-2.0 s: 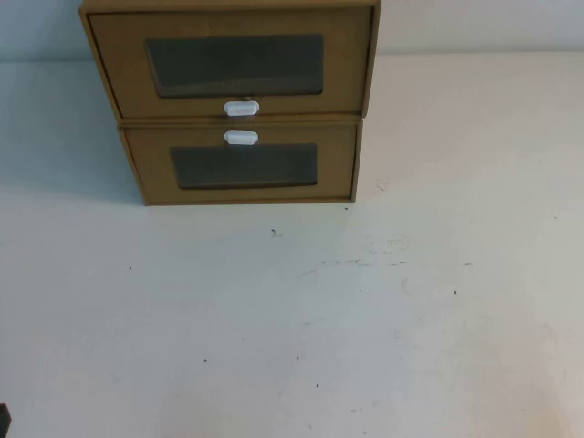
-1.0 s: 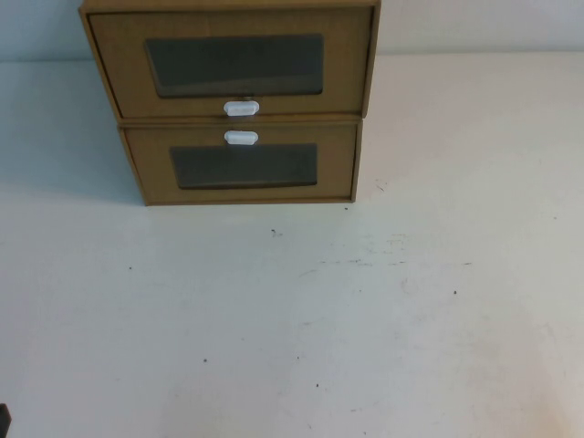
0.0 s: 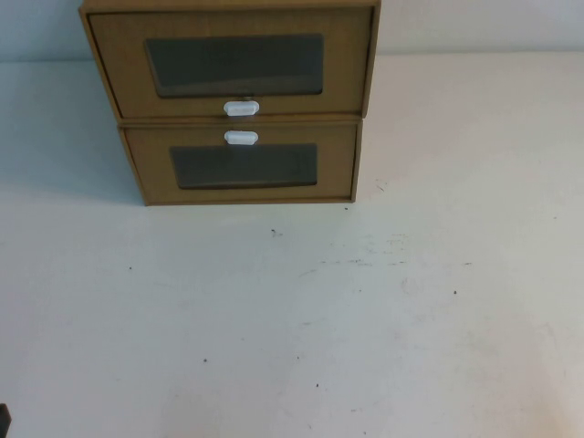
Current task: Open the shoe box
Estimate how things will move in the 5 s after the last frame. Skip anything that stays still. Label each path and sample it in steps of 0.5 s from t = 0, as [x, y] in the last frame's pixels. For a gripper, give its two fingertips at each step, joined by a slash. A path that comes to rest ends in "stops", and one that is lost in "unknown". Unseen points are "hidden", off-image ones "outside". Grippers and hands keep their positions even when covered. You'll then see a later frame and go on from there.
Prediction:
left gripper: [2, 404]/[8, 413] outside [20, 350]/[37, 364] [100, 269]/[110, 287] outside outside outside outside outside outside outside

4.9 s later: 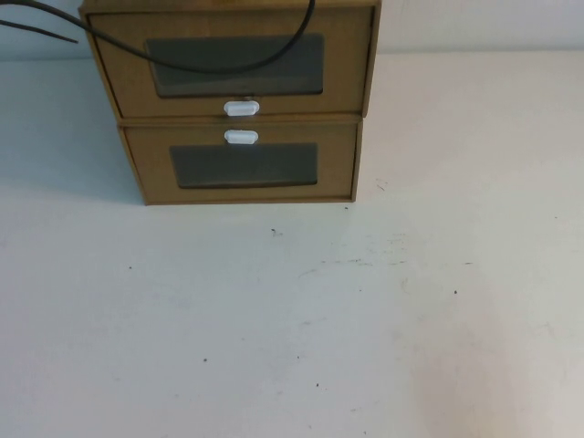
right gripper: outside outside [350, 245]/[355, 277] [321, 199]/[315, 231] [283, 142]/[265, 174] [264, 115]/[245, 144] [249, 114]/[240, 136] [241, 115]/[237, 133] [240, 119]/[236, 135] [244, 120]/[240, 135] [245, 116]/[242, 132]

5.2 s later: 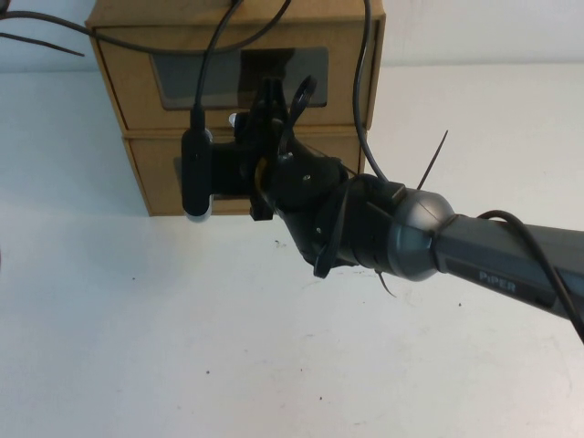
brown cardboard shoe box with sliding drawer: [238, 71] [238, 71] [239, 71] [240, 71] [240, 70] [238, 69] [240, 69] [248, 75] [254, 81] stops
brown cardboard shoe box: [247, 171] [247, 171] [247, 171] [247, 171] [247, 171] [247, 171] [247, 171] [253, 176] [258, 182] stops
left gripper: [241, 0]/[233, 3] [241, 0]/[233, 3] [242, 0]/[233, 3] [243, 0]/[235, 3] [242, 0]/[234, 3] [241, 0]/[233, 3] [242, 0]/[234, 3] outside outside outside [248, 11]/[243, 29]
right gripper: [245, 114]/[241, 130] [254, 110]/[248, 130] [251, 111]/[246, 129] [249, 111]/[245, 128] [252, 109]/[247, 125] [244, 106]/[239, 122] [243, 110]/[239, 124] [249, 118]/[245, 132] [255, 125]/[252, 138] stops

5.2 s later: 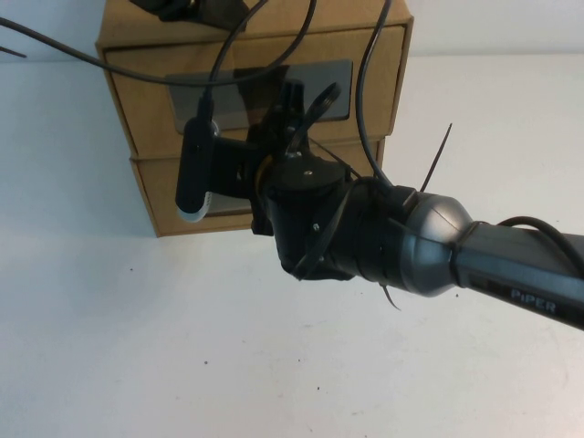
brown cardboard shoe box with sliding drawer: [255, 83] [257, 86] [260, 101] [265, 125] [270, 144] [271, 149] stops
left gripper: [248, 11]/[243, 29] [253, 10]/[247, 29] [254, 10]/[249, 29] [256, 11]/[251, 30] [259, 11]/[253, 30] [250, 4]/[244, 17] outside outside [0, 354]/[8, 367] [11, 362]/[20, 373] [29, 376]/[40, 384]
right gripper: [258, 127]/[255, 140] [259, 130]/[255, 143] [264, 153]/[259, 166] [273, 198]/[268, 212] [286, 243]/[281, 259] [320, 259]/[308, 294] [438, 211]/[413, 287] outside outside outside outside

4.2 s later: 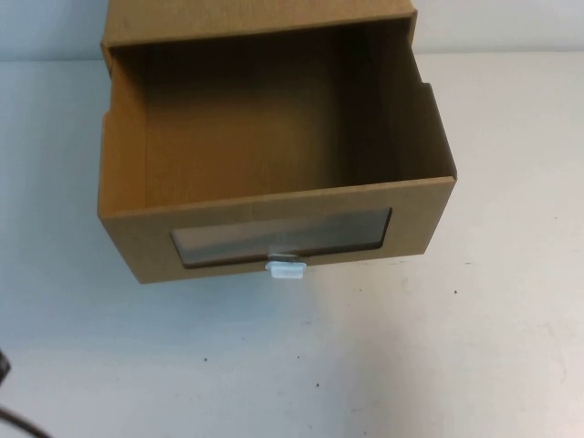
left gripper: [0, 354]/[8, 367] [18, 368]/[28, 378] [37, 381]/[48, 389] [48, 390]/[60, 395] [48, 390]/[61, 395] [48, 390]/[61, 395] [48, 391]/[61, 396] [48, 391]/[61, 396] outside outside outside

